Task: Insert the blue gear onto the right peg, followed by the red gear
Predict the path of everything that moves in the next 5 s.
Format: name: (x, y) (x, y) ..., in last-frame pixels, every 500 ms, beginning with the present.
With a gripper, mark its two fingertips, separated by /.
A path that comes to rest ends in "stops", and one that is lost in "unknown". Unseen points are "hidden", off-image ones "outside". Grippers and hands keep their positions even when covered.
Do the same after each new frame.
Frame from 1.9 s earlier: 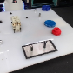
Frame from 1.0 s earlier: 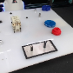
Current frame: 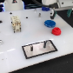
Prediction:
blue gear: (50, 24) (50, 24) (50, 24) (51, 24) (53, 23) (55, 20) (54, 20) (53, 24) (52, 30) (50, 37) (48, 41)
gripper: (55, 17)/(70, 15) (49, 23)/(63, 21) (46, 24)/(60, 23) (46, 25)/(59, 23) (48, 24)/(58, 22) (51, 19)/(61, 18) (48, 20)/(60, 18) (46, 23)/(59, 22) (45, 31)/(59, 29) (42, 39)/(56, 37) (39, 44)/(53, 42)

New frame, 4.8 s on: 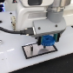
blue gear: (48, 40) (47, 42) (46, 41) (46, 42) (46, 45) (45, 46) stops
gripper: (40, 43)/(54, 40) (39, 44)/(53, 42) (39, 43)/(53, 41) (38, 44)/(52, 41) (38, 46)/(52, 44) (38, 49)/(51, 47) (38, 47)/(55, 44) (39, 37)/(60, 33) (46, 30)/(64, 26) (52, 26)/(69, 23) (52, 30)/(67, 27)

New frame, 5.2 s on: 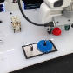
red gear: (57, 31) (58, 31) (59, 31) (60, 31) (63, 26) (61, 25) (55, 29) (51, 35) (49, 38) (47, 40) (46, 41)
gripper: (51, 32)/(67, 29) (51, 33)/(66, 31) (51, 33)/(66, 30) (56, 32)/(63, 31) (59, 26)/(67, 25) (57, 26)/(66, 24) (49, 29)/(59, 27) (45, 36)/(55, 35) (41, 42)/(51, 40) (40, 43)/(50, 41) (41, 40)/(51, 38)

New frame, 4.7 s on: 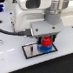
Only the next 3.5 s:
red gear: (46, 41) (46, 41) (46, 41) (47, 41) (47, 40) (47, 41) (47, 39) (46, 45)
gripper: (40, 42)/(50, 41) (41, 40)/(51, 38) (40, 42)/(50, 41) (40, 42)/(50, 41) (41, 42)/(51, 41) (40, 42)/(50, 41) (41, 41)/(50, 40) (39, 46)/(49, 44)

